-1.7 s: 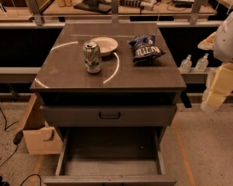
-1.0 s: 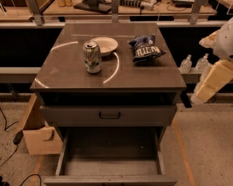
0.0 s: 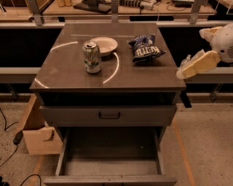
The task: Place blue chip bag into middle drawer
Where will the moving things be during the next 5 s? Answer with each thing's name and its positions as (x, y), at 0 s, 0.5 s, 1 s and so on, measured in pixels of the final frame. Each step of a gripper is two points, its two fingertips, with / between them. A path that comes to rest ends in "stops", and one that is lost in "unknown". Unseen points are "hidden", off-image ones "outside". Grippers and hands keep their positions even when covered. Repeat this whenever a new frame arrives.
robot gripper: (179, 75)/(201, 32) (172, 73)/(195, 32) (166, 70)/(189, 32) (158, 67)/(183, 35) (151, 64)/(177, 37) (145, 62)/(166, 40) (144, 59)/(155, 46) (147, 54)/(151, 49) (153, 51)/(155, 47) (155, 50)/(157, 46) (154, 52)/(157, 47)

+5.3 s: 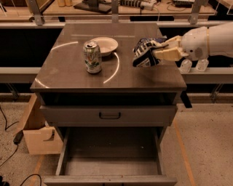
blue chip bag: (147, 52) (144, 66) (135, 88) (132, 104) (128, 121) (126, 124) (118, 133) (115, 138) (112, 143) (110, 148) (108, 153)
robot gripper: (154, 53)/(157, 49) (151, 69)/(153, 64) (143, 91)/(146, 85) (139, 109)/(142, 102) (134, 128)/(138, 120) (131, 130)/(135, 123) (124, 139)/(127, 132) (119, 144)/(122, 137) (114, 149)/(117, 142) (110, 153)/(113, 147) (108, 158)/(111, 152)

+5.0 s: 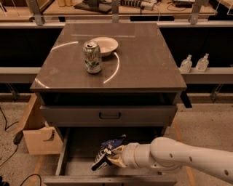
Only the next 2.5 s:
blue chip bag: (108, 153) (109, 157) (111, 162) (111, 161) stops
robot gripper: (108, 158)/(111, 152) (108, 161)/(113, 153) (108, 164)/(114, 152) (119, 160)/(123, 151) (129, 156)/(132, 151) (136, 153)/(137, 150)

